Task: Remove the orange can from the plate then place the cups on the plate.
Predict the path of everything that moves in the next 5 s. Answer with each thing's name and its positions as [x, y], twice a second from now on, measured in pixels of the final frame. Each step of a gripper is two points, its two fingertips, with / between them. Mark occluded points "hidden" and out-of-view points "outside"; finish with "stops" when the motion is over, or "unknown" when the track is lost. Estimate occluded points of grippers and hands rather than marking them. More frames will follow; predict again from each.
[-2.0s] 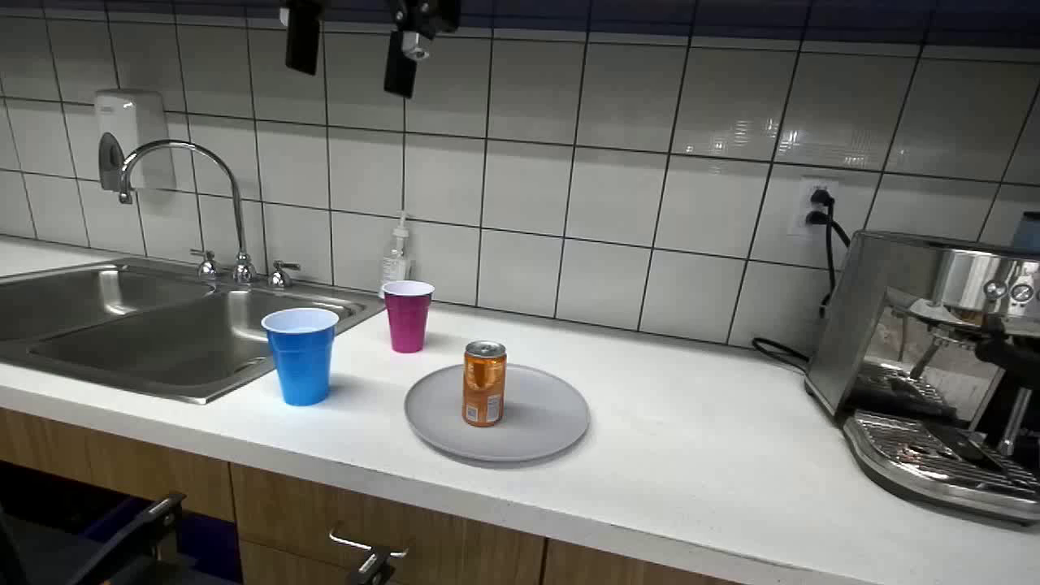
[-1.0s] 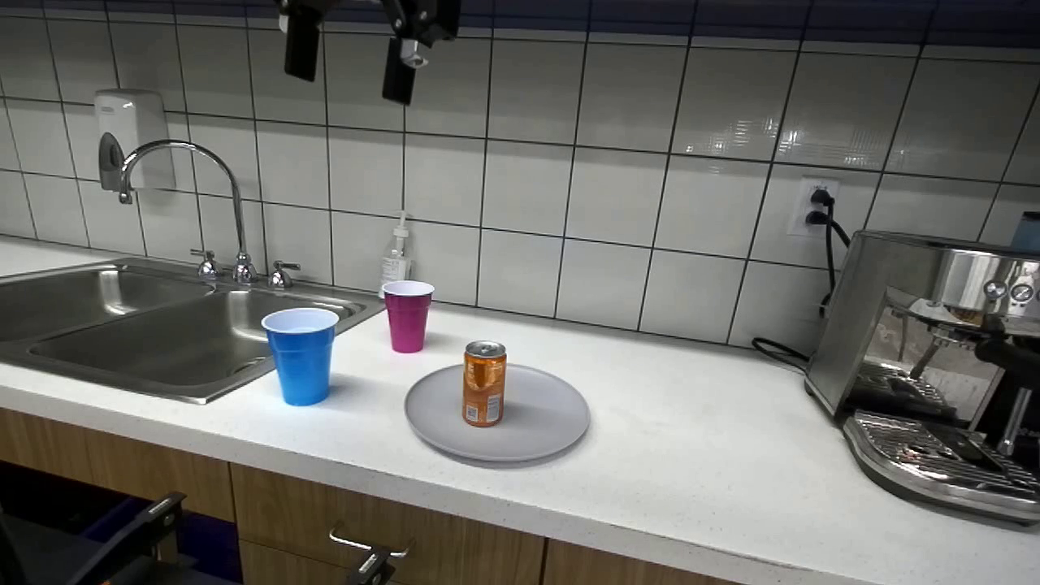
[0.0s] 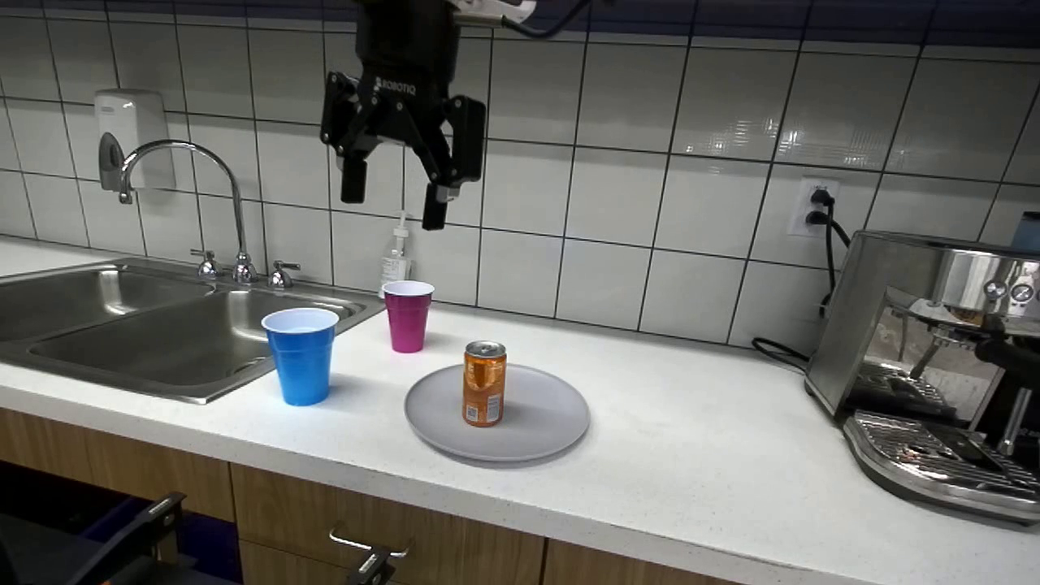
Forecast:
gripper: [434, 228]/[356, 204] [473, 284]/[403, 262] [498, 324]/[436, 301] [519, 336]/[462, 315] [526, 338]/[471, 318] [526, 339]/[471, 319] [521, 342]/[467, 323] [518, 350]/[465, 331] [514, 357]/[462, 339] [513, 371]/[464, 353] [503, 381]/[470, 368]

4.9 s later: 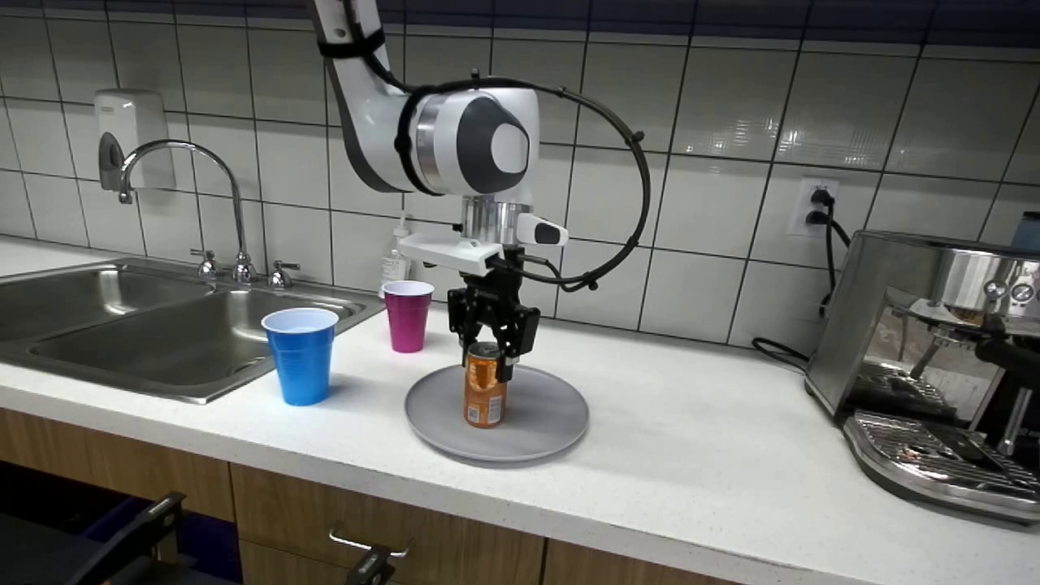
orange can: [486, 385] [491, 383] [508, 379] [545, 367] [582, 362] [607, 375] [628, 394] [642, 408] stops
gripper: [505, 380]/[469, 367] [503, 380]/[471, 368] [521, 375]/[490, 363] [560, 363]/[530, 351] [597, 358]/[566, 345] [633, 362]/[602, 349] [655, 387]/[625, 372] [659, 411]/[631, 392] [659, 416]/[632, 396] [669, 407]/[629, 380] [658, 374]/[615, 352]

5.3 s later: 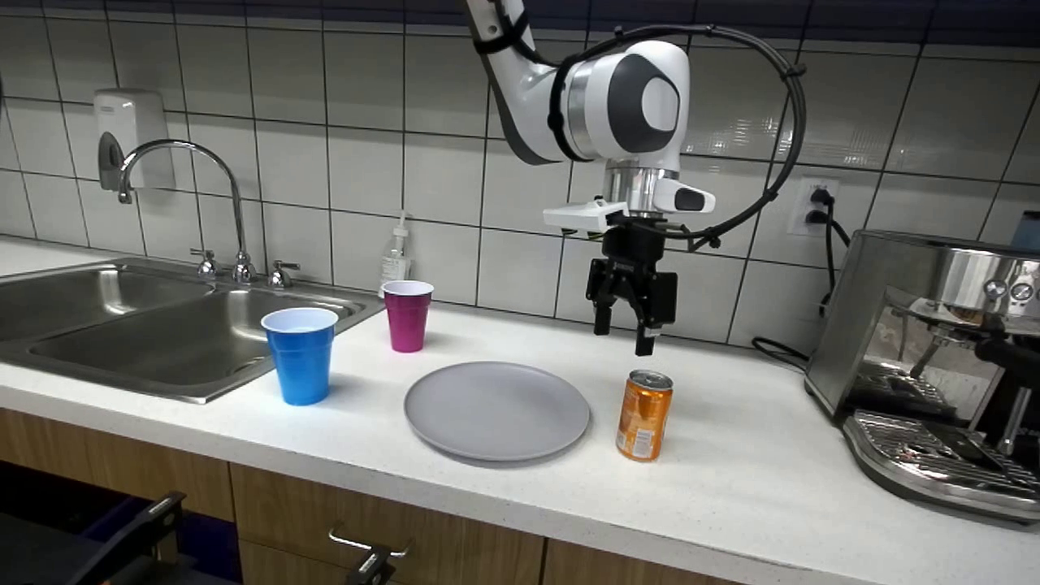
gripper: [645, 357]/[602, 338] [597, 341]/[558, 324] [559, 325]/[521, 311] [557, 327]/[519, 313] [557, 327]/[519, 313] [556, 328]/[518, 313] [533, 322]/[496, 306] [497, 314]/[463, 297] [476, 304]/[443, 287] [458, 297]/[425, 280] [444, 301]/[410, 285]

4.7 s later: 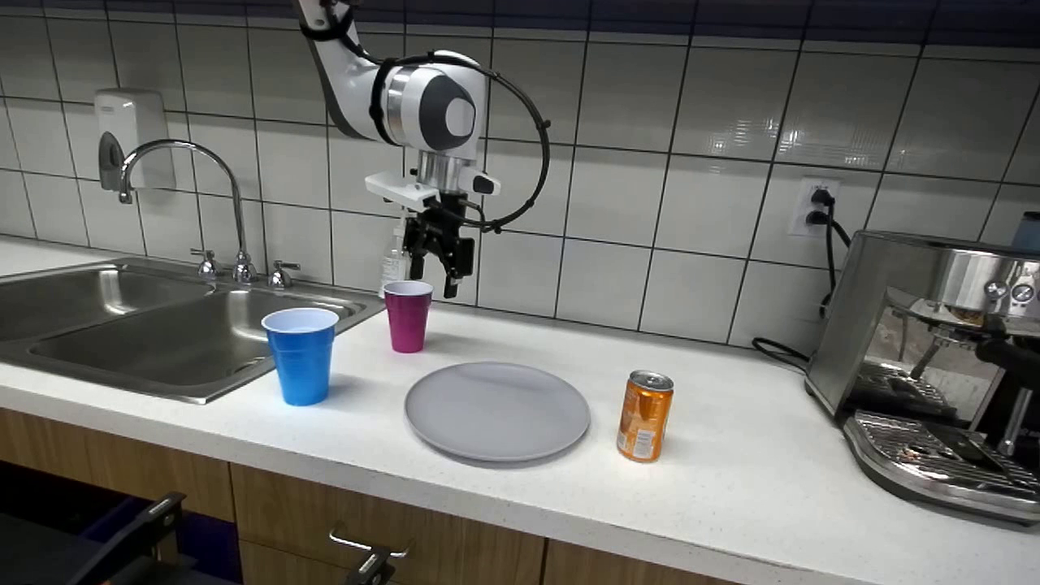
magenta plastic cup: [408, 315] [408, 315] [408, 315] [408, 315] [401, 315] [418, 306] [436, 306] [454, 308] [472, 319] [483, 332] [486, 342]
gripper: [451, 297]/[417, 281] [438, 306]/[405, 290] [430, 314]/[399, 300] [421, 315]/[409, 309] [416, 313]/[415, 312] [433, 304]/[432, 303] [453, 296]/[452, 296] [471, 305]/[470, 304] [490, 315]/[489, 314] [500, 328]/[499, 327] [499, 339]/[498, 338]

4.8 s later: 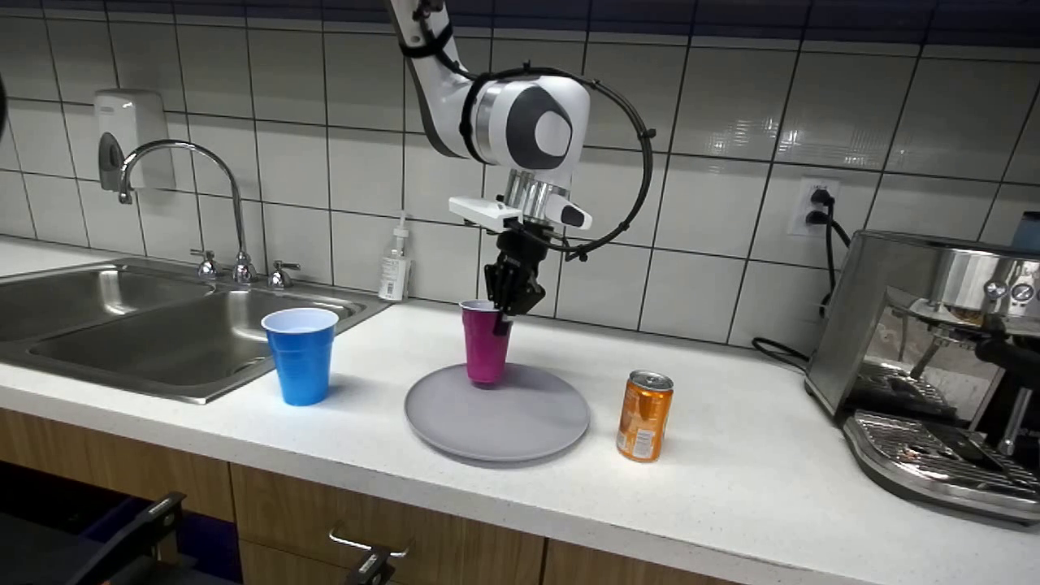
gripper: [500, 336]/[498, 335] [501, 340]/[496, 337] [512, 340]/[488, 325] [524, 316]/[488, 297] [513, 306]/[470, 287] [494, 303]/[447, 285] [491, 304]/[443, 286] [491, 304]/[443, 286] [490, 305]/[442, 287] [466, 300]/[416, 284] [422, 298]/[367, 283]

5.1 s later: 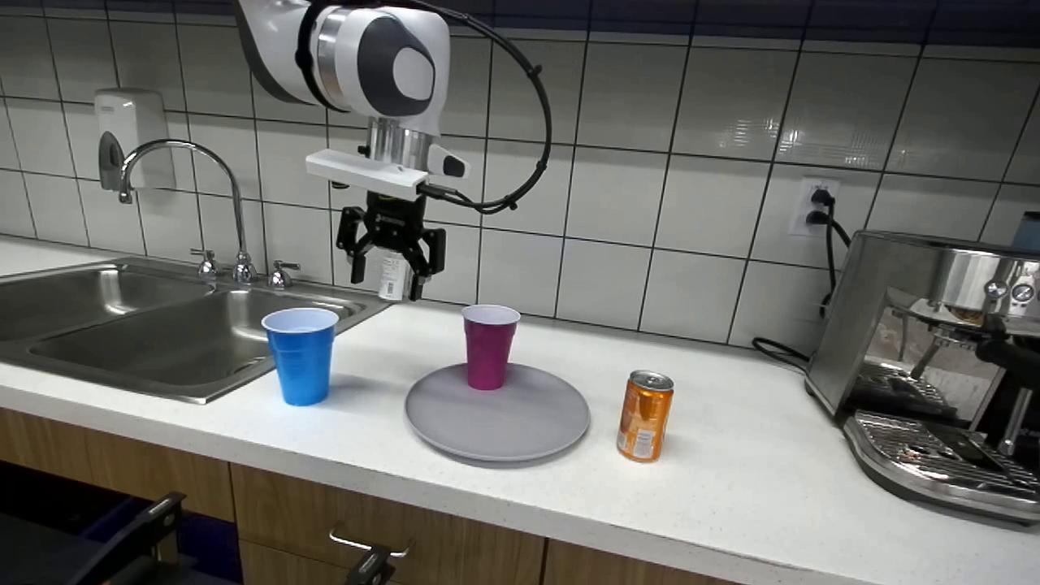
blue plastic cup: [301, 354] [301, 354] [301, 354] [301, 354] [301, 354] [301, 354] [301, 354] [307, 345] [314, 335] [321, 324] [358, 323]
gripper: [415, 299]/[360, 284] [379, 309]/[319, 293] [371, 320]/[308, 305] [363, 329]/[298, 314] [363, 330]/[296, 321] [369, 335]/[304, 329] [361, 347]/[316, 344] [341, 356]/[333, 355] [338, 349]/[334, 349] [350, 321]/[347, 320] [387, 315]/[384, 314]

